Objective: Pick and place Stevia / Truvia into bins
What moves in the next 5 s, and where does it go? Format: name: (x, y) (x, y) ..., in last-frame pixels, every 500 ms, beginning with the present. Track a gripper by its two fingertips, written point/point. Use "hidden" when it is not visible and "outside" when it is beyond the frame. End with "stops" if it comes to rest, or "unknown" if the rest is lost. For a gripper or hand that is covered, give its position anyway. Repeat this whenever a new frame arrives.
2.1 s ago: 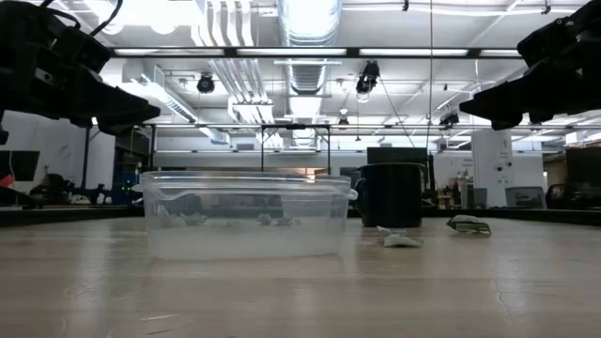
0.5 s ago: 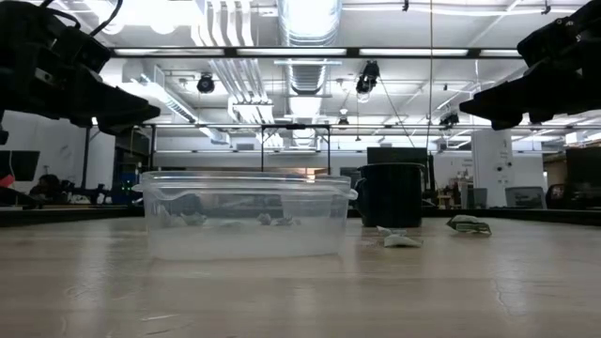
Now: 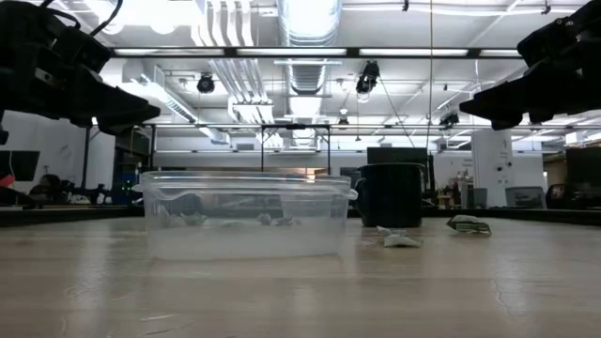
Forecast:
robot's right gripper: (473, 100)/(460, 107) (473, 100)/(460, 107) (479, 7)/(467, 21) outside outside (490, 43)/(472, 62) (484, 117)/(467, 129) (484, 169)/(468, 175) (480, 213)/(463, 212) (474, 232)/(456, 230) (463, 226)/(446, 224)

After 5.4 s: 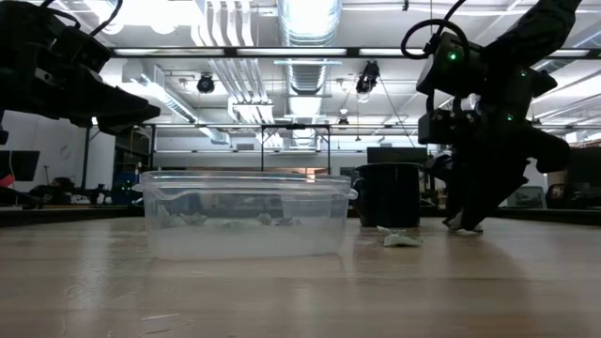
green sweetener packet: (464, 223) (454, 217) (428, 198) (398, 172) (363, 125) (311, 120) (298, 129) (305, 151) (300, 193) (297, 219) (297, 219)
dark enamel mug: (387, 195) (383, 193) (377, 191) (372, 194) stops
robot's right gripper: (465, 226)/(453, 225) (460, 225)/(460, 225) (427, 201)/(427, 201) (398, 171)/(398, 171) (360, 124)/(360, 124) (300, 114)/(300, 114) (291, 129)/(291, 129) (304, 129)/(304, 129) (306, 131)/(308, 131) (304, 133)/(310, 133) (303, 141)/(313, 139)

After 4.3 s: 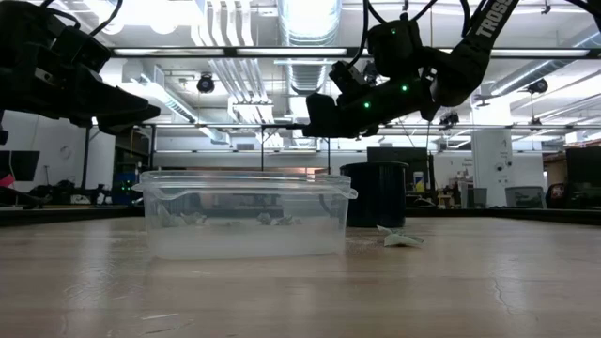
white sweetener packet: (400, 238) (400, 238) (400, 238) (400, 238) (400, 238) (400, 238) (400, 238) (400, 238) (399, 238) (392, 238) (388, 238)
robot's right gripper: (305, 133)/(309, 133) (303, 135)/(312, 135) (298, 145)/(307, 142) (289, 131)/(292, 126) (338, 129)/(329, 134) (390, 135)/(372, 143) (389, 140)/(372, 147) (403, 173)/(386, 177) (398, 179)/(382, 183) (407, 247)/(389, 244) (406, 256)/(393, 254)

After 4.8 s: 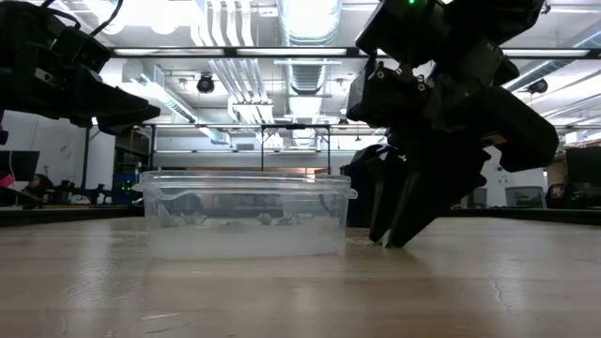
white sweetener packet: (388, 238) hidden hidden hidden hidden hidden hidden hidden hidden (287, 220) (287, 220)
robot's right gripper: (408, 257)/(391, 254) (401, 257)/(400, 257) (345, 230)/(345, 230) (331, 197)/(331, 197) (310, 155)/(310, 155) (303, 141)/(303, 141) (301, 144)/(301, 143) (304, 144)/(304, 143) (305, 145)/(305, 145) (305, 151)/(307, 144) (308, 151)/(311, 141)

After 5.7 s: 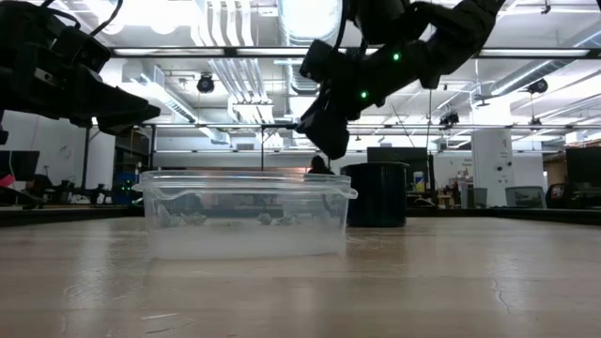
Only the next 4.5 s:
robot's right gripper: (300, 129)/(304, 120) (322, 98)/(325, 93) (404, 69)/(400, 74) (479, 94)/(469, 100) (597, 116)/(581, 123) outside outside outside outside outside

